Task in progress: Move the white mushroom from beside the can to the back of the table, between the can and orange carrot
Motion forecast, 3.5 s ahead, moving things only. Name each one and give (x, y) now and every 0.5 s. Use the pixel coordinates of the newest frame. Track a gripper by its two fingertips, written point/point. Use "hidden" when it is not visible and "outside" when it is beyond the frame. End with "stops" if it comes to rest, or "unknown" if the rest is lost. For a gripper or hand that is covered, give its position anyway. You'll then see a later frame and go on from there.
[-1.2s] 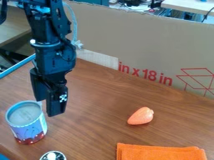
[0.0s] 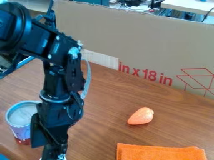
white mushroom: (53, 158) (53, 158) (53, 158) (66, 139) (85, 107) (90, 94) stops
black robot gripper: (39, 146)/(54, 159) outside outside outside (81, 103)/(86, 109) (87, 91)/(93, 96) (86, 91)/(94, 97) (85, 91)/(94, 98)

